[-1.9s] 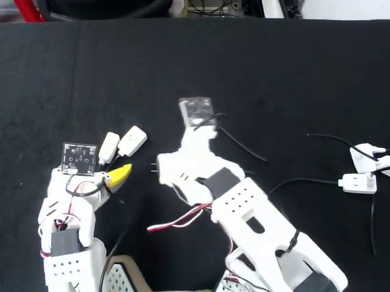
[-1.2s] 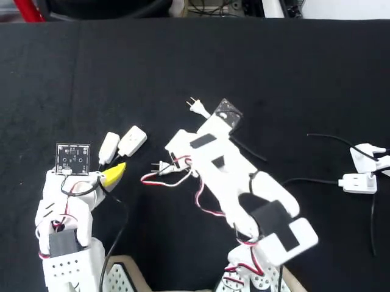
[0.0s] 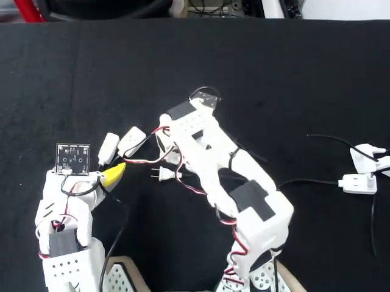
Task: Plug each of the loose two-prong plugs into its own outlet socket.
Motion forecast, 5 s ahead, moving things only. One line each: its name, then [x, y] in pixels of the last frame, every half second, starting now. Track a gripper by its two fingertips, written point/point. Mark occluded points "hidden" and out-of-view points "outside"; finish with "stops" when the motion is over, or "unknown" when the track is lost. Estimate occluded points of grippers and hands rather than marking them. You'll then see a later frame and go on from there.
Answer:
white two-prong plug with black cord: [166, 174] [166, 174] [166, 174] [166, 174] [171, 174] [192, 171] [199, 174] [202, 174] [200, 177] [198, 181] [196, 183]
right gripper: [177, 165]/[185, 179] [171, 167]/[179, 180] [176, 167]/[183, 177] [191, 164]/[198, 169] [195, 157]/[202, 162] [204, 144]/[212, 146] [200, 149]/[209, 149] [198, 160]/[210, 159] [196, 166]/[208, 166] [193, 171]/[205, 170] [190, 173]/[203, 171]

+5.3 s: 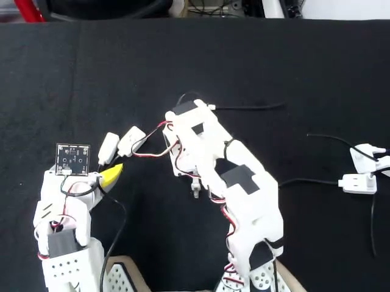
white two-prong plug with black cord: [196, 184] [193, 183] [199, 181] [199, 179] [200, 181] [200, 182] [199, 181] [199, 181] [199, 181] [198, 181] [191, 175]
right gripper: [190, 174]/[202, 172] [186, 174]/[198, 170] [193, 173]/[205, 170] [192, 172]/[204, 169] [192, 173]/[205, 169] [193, 174]/[206, 170] [191, 173]/[205, 170] [191, 172]/[204, 169] [191, 172]/[204, 169] [191, 172]/[203, 169] [185, 169]/[197, 165]

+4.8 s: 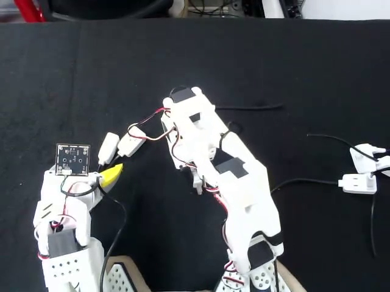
white two-prong plug with black cord: [197, 181] [182, 166] [166, 152] [153, 142] [152, 153] [151, 164] [172, 160] [207, 146] hidden hidden hidden
left gripper: [122, 164]/[62, 161] [131, 168]/[71, 160] [139, 172]/[81, 159] [145, 176]/[89, 158] [146, 175]/[89, 157] [146, 174]/[89, 156] [133, 169]/[77, 157] [111, 162]/[56, 159] [116, 163]/[77, 149] [115, 156]/[91, 146] [122, 161]/[101, 149]
right gripper: [191, 172]/[203, 169] [176, 163]/[188, 159] [160, 154]/[172, 150] [148, 149]/[160, 144] [148, 160]/[159, 154] [148, 171]/[158, 163] [168, 167]/[179, 159] [202, 152]/[214, 145] [216, 148]/[228, 144] [224, 149]/[236, 145] [227, 148]/[238, 145]

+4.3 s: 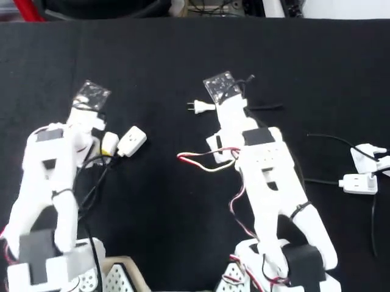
white outlet socket with black cord: [108, 148] hidden hidden hidden hidden hidden [171, 193] hidden hidden hidden [158, 187]
left gripper: [112, 155]/[87, 145] [119, 159]/[97, 148] [126, 164]/[107, 151] [134, 169]/[119, 155] [147, 179]/[133, 165] [161, 188]/[148, 175] [172, 198]/[161, 185] [178, 206]/[168, 191] [179, 200]/[170, 185] [170, 198]/[160, 184] [167, 194]/[158, 180]
right gripper: [223, 149]/[235, 145] [226, 149]/[237, 145] [228, 148]/[240, 145] [232, 147]/[244, 144] [242, 144]/[253, 142] [251, 141]/[263, 139] [266, 138]/[279, 138] [298, 141]/[310, 142] [296, 143]/[308, 145] stops

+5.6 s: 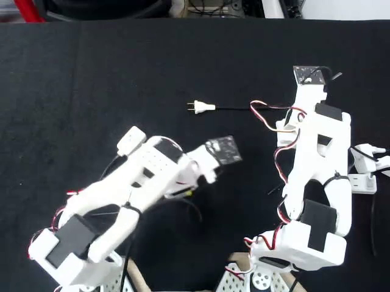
white outlet socket with black cord: hidden hidden [184, 178] [182, 173] [179, 168] stops
left gripper: [191, 194]/[182, 179] [194, 193]/[184, 177] [182, 192]/[169, 170] [154, 189]/[139, 172] [127, 187]/[109, 174] [111, 187]/[92, 177] [112, 192]/[95, 182] [112, 196]/[98, 187] stops
right gripper: [296, 143]/[308, 145] [296, 143]/[308, 145] [289, 144]/[301, 145] [256, 146]/[268, 145] [223, 149]/[234, 146] [200, 152]/[212, 147] [194, 153]/[206, 148] [188, 155]/[200, 150] [185, 156]/[197, 151] stops

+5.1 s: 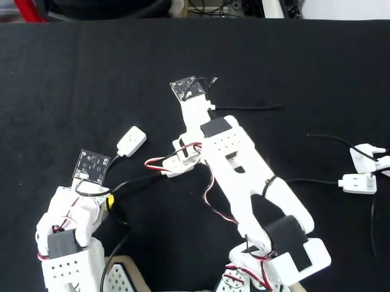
white outlet socket with black cord: [178, 165] [174, 169] [193, 170] [285, 174] [323, 176] [324, 168] stops
white socket with inserted plug: [358, 184] [358, 184] [358, 184] hidden hidden hidden [358, 186] [359, 190] [362, 196] [364, 203] [364, 203]
right gripper: [184, 157]/[196, 152] [178, 162]/[189, 157] [199, 161]/[210, 156] [294, 164]/[303, 169] [333, 164]/[341, 175] [327, 144]/[344, 156] [245, 115]/[266, 124] [220, 109]/[240, 119] [215, 109]/[232, 123] [210, 109]/[223, 126] [211, 108]/[224, 124]

